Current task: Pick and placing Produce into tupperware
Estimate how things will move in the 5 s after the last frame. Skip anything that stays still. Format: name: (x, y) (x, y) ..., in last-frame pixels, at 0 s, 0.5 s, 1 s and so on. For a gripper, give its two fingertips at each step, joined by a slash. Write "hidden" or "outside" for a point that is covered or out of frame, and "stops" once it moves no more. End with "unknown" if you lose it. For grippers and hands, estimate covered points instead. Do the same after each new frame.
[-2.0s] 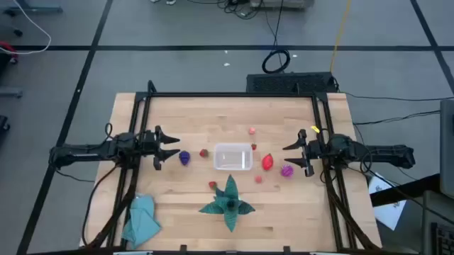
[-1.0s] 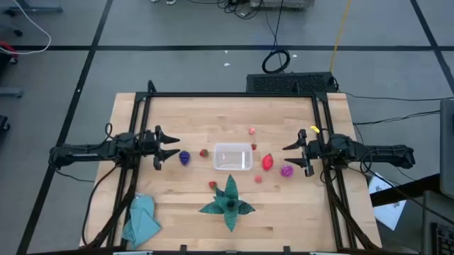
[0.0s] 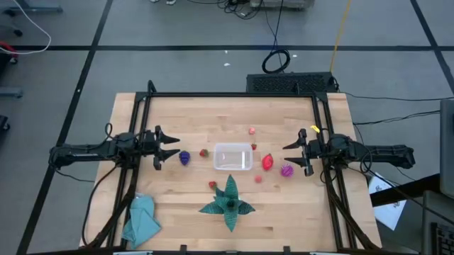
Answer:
robot's left gripper: (180, 141)/(181, 151) (180, 141)/(181, 151) (180, 141)/(181, 151) (180, 142)/(181, 151) (164, 120)/(166, 130) (160, 108)/(168, 116) (163, 122)/(172, 129) (166, 133)/(176, 138) (172, 150)/(181, 155) (174, 151)/(183, 155) (176, 150)/(188, 155)
robot's right gripper: (283, 159)/(282, 150) (283, 159)/(282, 150) (284, 157)/(283, 148) (292, 151)/(289, 141) (303, 131)/(304, 120) (291, 120)/(294, 110) (297, 124)/(299, 115) (297, 123)/(300, 113) (299, 119)/(302, 109) stops

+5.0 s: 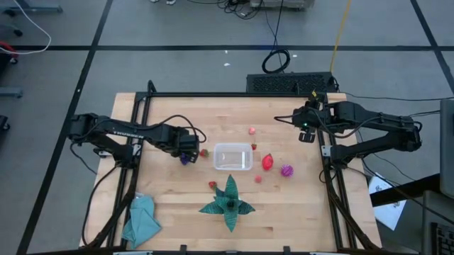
blue toy grapes: (184, 157) (184, 157) (184, 157) (184, 157) (184, 157) hidden hidden hidden (219, 120) hidden hidden
robot's left gripper: (176, 150)/(188, 155) (176, 155)/(188, 159) (177, 153)/(189, 157) (179, 156)/(190, 161) (179, 152)/(190, 157) (181, 153)/(189, 156) (184, 149)/(192, 153) (199, 119)/(206, 126) (222, 121)/(227, 130) (226, 138)/(231, 146) (232, 142)/(236, 150)

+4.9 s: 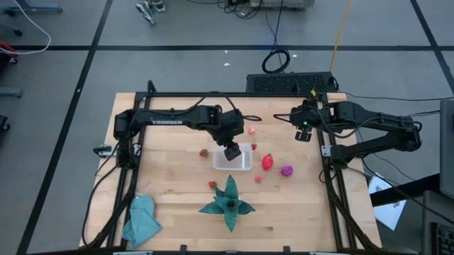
robot's left gripper: (232, 143)/(236, 152) (233, 146)/(238, 154) (235, 147)/(238, 155) (234, 150)/(238, 158) (233, 152)/(237, 160) (233, 151)/(237, 159) (233, 151)/(237, 159) (234, 151)/(238, 159) (234, 148)/(239, 158) (224, 115)/(229, 127) (190, 121)/(197, 133)

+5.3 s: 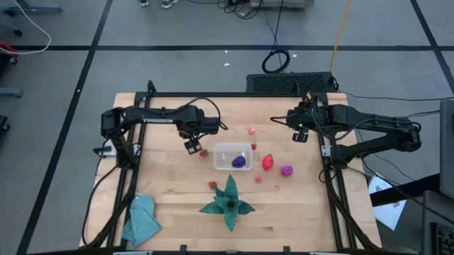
robot's left gripper: (181, 129)/(186, 141) (185, 127)/(190, 139) (191, 143)/(192, 155) (198, 146)/(198, 158) (199, 146)/(200, 158) (202, 148)/(202, 160) (202, 146)/(203, 158) (203, 146)/(204, 157) (203, 147)/(204, 156) (204, 145)/(204, 153) (198, 139)/(199, 147)
robot's right gripper: (293, 117)/(295, 108) (291, 117)/(294, 108) (284, 113)/(288, 104) (283, 112)/(286, 103) stops

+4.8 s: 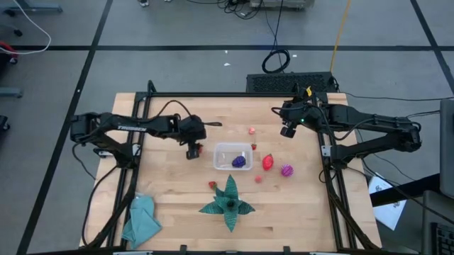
red toy strawberry: (199, 149) (198, 149) (196, 149) (196, 149) hidden hidden (214, 147) stops
robot's left gripper: (201, 138)/(202, 146) (195, 139)/(197, 147) (192, 139)/(193, 147) (193, 135)/(198, 143) (192, 141)/(200, 146) (192, 146)/(200, 148) (196, 151)/(204, 152) (193, 144)/(201, 146) (193, 133)/(199, 139) (202, 138)/(205, 145) (207, 134)/(210, 141)

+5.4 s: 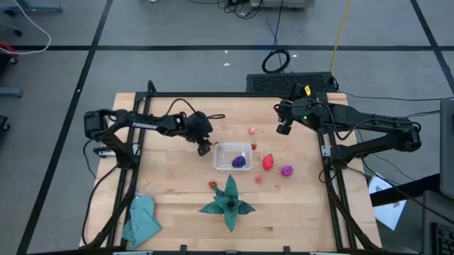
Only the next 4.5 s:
red toy strawberry: (216, 145) (216, 145) (216, 145) (218, 143) (219, 141) (219, 140) (215, 133) (211, 127) (208, 126) (212, 135)
robot's left gripper: (209, 137)/(212, 144) (211, 138)/(214, 145) (212, 138)/(215, 145) (216, 140)/(218, 147) (216, 138)/(219, 145) (217, 138)/(219, 143) (214, 133)/(216, 138) (211, 125)/(214, 131) (207, 123)/(209, 129) (212, 134)/(213, 141)

